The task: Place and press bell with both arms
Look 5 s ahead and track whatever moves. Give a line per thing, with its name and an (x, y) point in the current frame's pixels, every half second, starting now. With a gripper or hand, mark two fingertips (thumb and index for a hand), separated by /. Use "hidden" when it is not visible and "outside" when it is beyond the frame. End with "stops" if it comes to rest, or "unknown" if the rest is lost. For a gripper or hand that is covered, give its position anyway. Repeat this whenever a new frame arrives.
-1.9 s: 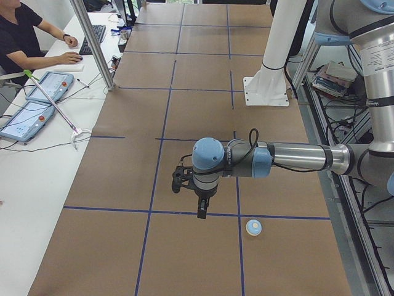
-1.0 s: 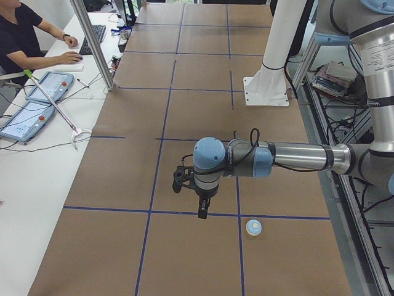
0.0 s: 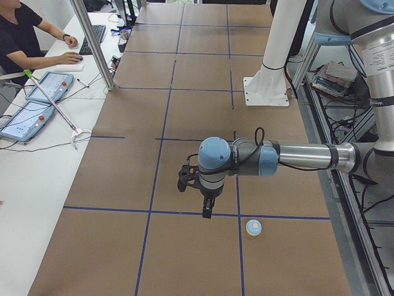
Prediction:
small blue and white bell: (254, 228) (254, 228) (254, 228) (254, 228) (254, 228) (254, 228) (254, 228) (254, 228) (254, 228) (249, 213) (241, 194)
right gripper: (206, 218)/(207, 216) (209, 219)/(209, 217) (211, 219)/(211, 217) (212, 217)/(213, 215) (221, 224)/(224, 222) (231, 231)/(234, 229) (241, 237)/(245, 234) (245, 240)/(250, 235) (247, 240)/(253, 236) (242, 225)/(248, 221) (235, 204)/(241, 200)
hand on the left: (76, 54)/(83, 57) (76, 54)/(83, 57) (76, 54)/(83, 57) (76, 54)/(83, 57) (76, 54)/(83, 57) (76, 54)/(83, 57) (76, 54)/(83, 57) (74, 52)/(80, 54) (71, 48)/(76, 50) (55, 39)/(61, 38) (35, 28)/(40, 23)

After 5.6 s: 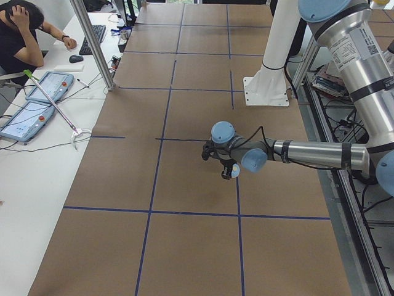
small blue and white bell: (233, 171) (217, 140) (201, 109) (186, 84) (186, 86) stops
right gripper: (226, 179)/(232, 175) (212, 147)/(216, 144) (197, 115)/(199, 112) (185, 88)/(185, 85) (185, 90)/(185, 87) (185, 90)/(185, 87) (184, 86)/(184, 84) (184, 84)/(184, 83) (189, 97)/(190, 96) (194, 110)/(196, 109) (197, 113)/(199, 112)
left gripper: outside outside outside outside outside outside outside (199, 10)/(200, 10) (193, 33)/(195, 33) (187, 57)/(189, 57) (184, 72)/(185, 72)
hand on the left: (12, 15)/(17, 6) (10, 14)/(14, 5) (8, 12)/(11, 4) (7, 11)/(9, 3) (8, 11)/(9, 2) (13, 22)/(15, 14) (25, 46)/(28, 43) (34, 67)/(37, 69) (29, 71)/(32, 73) (25, 74)/(27, 78) (23, 78)/(24, 82)
hand on the right: (68, 48)/(73, 48) (68, 48)/(73, 48) (68, 48)/(73, 48) (68, 48)/(73, 48) (68, 48)/(73, 48) (64, 48)/(69, 48) (55, 48)/(60, 48) (47, 48)/(52, 47) (43, 45)/(47, 46) (39, 42)/(43, 45) (44, 43)/(48, 45)

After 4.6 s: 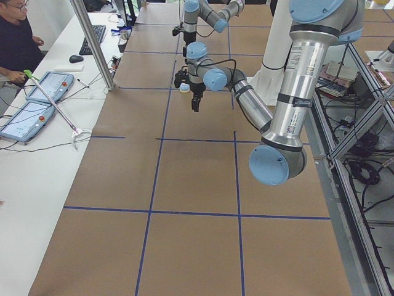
right gripper: (195, 112)/(196, 110) (198, 113)/(199, 112) (199, 114)/(200, 113) (199, 114)/(200, 112) (199, 113)/(200, 112) (194, 123)/(195, 123) (188, 133)/(191, 133) (181, 167)/(185, 167) (182, 190)/(186, 190) (188, 206)/(192, 206) (195, 222)/(198, 222)
left gripper: (187, 60)/(188, 60) (183, 74)/(184, 74) (182, 82)/(183, 82) (183, 83)/(184, 83) (182, 77)/(183, 77) (185, 53)/(186, 53) (188, 30)/(190, 30) outside outside outside outside
hand on the right: (39, 42)/(42, 44) (45, 43)/(49, 45) (46, 46)/(50, 48) (44, 52)/(48, 52) outside outside outside outside outside outside outside

